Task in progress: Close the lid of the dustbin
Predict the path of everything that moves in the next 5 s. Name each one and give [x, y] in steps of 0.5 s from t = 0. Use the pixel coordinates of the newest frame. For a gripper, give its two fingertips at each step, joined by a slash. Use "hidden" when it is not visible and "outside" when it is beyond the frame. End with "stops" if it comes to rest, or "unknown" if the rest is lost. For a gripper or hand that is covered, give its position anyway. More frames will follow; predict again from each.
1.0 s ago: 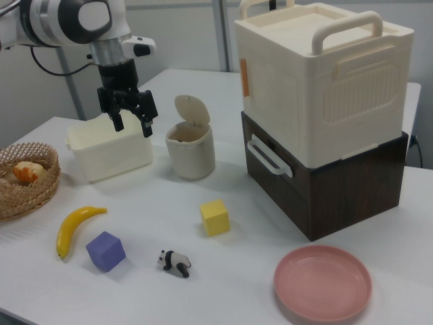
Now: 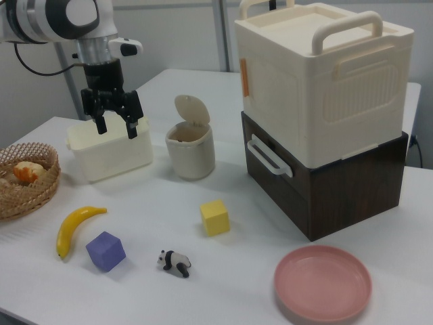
cream dustbin lid: [192, 110] [192, 110] [192, 110] [192, 110] [192, 110] [192, 110] [192, 110] [192, 110] [191, 115] [189, 123] [188, 130]
black robot gripper: [103, 133]/[133, 137] [102, 134]/[133, 139] [102, 136]/[132, 141] [115, 131]/[139, 135] [129, 126]/[147, 130] [145, 116]/[159, 120] [162, 102]/[173, 105] [179, 88]/[187, 91] [184, 94]/[190, 97] [182, 110]/[189, 113] [181, 126]/[187, 129]

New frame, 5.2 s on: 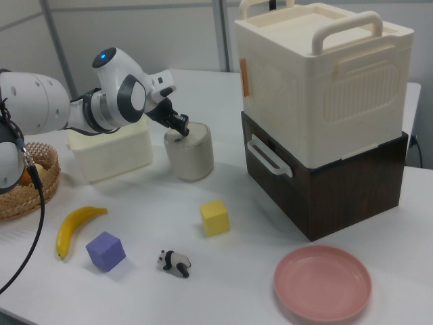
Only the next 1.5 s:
black robot gripper: [181, 131]/[187, 135] [166, 136]/[172, 140] [121, 131]/[141, 135] [82, 125]/[113, 129]

